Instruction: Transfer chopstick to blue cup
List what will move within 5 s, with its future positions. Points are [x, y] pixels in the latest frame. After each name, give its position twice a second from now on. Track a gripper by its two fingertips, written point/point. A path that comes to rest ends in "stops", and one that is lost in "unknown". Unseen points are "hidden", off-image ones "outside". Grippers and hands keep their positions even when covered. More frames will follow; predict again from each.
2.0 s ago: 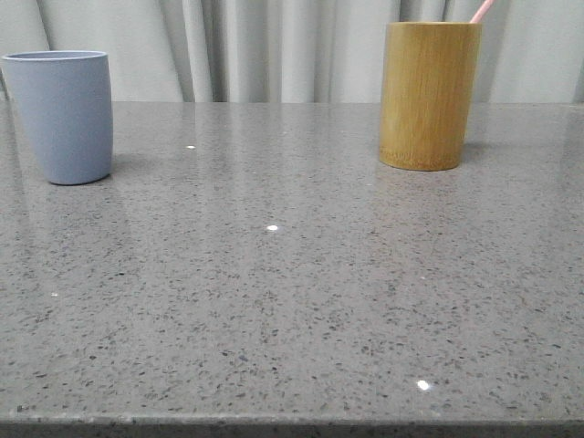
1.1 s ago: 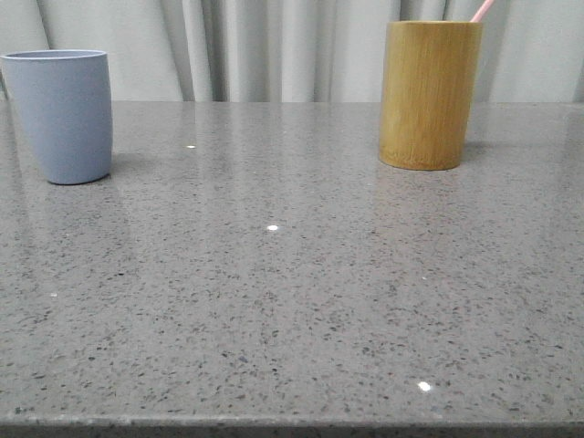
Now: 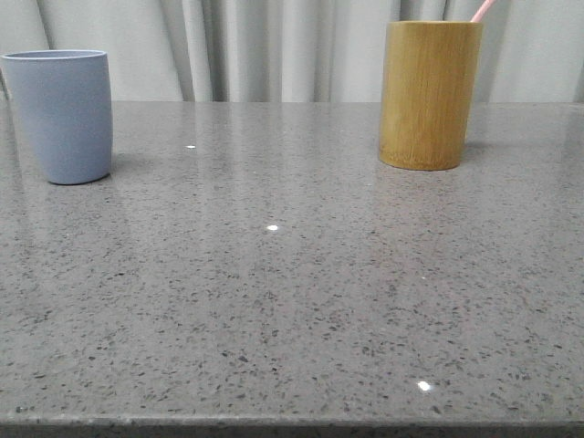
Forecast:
blue cup: [64, 117] [64, 117] [64, 117] [64, 117] [62, 116] [52, 112] [100, 73] [191, 77] [244, 107] [249, 116] [252, 117]
black gripper: outside outside outside outside [0, 66]/[36, 60] [1, 83]/[12, 78] [43, 38]/[56, 33] [141, 40]/[156, 35] [200, 70]/[218, 66] [204, 86]/[226, 81] [198, 67]/[241, 62]

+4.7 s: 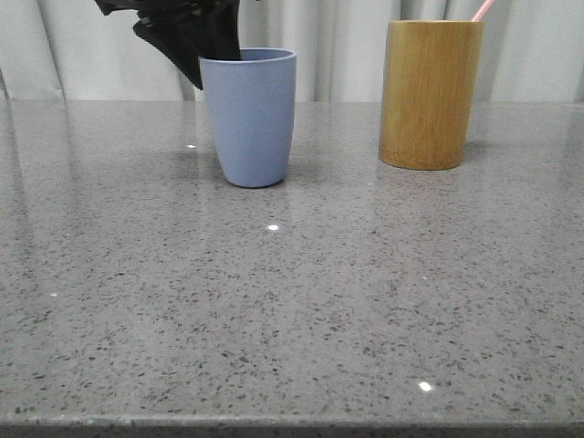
pink chopstick: [458, 47] [458, 47] [458, 47] [458, 47] [458, 47] [459, 47] [460, 47] [463, 45] [463, 25] hidden [270, 29]
black gripper: [204, 90]/[229, 84] [195, 51]/[249, 47] outside outside outside outside outside outside outside outside outside

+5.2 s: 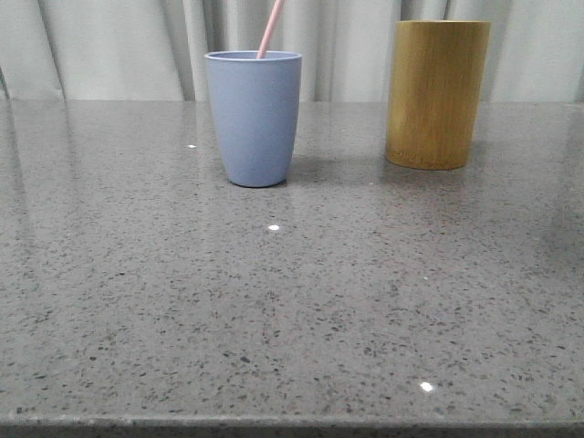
pink chopstick: [270, 29] [291, 60] stops

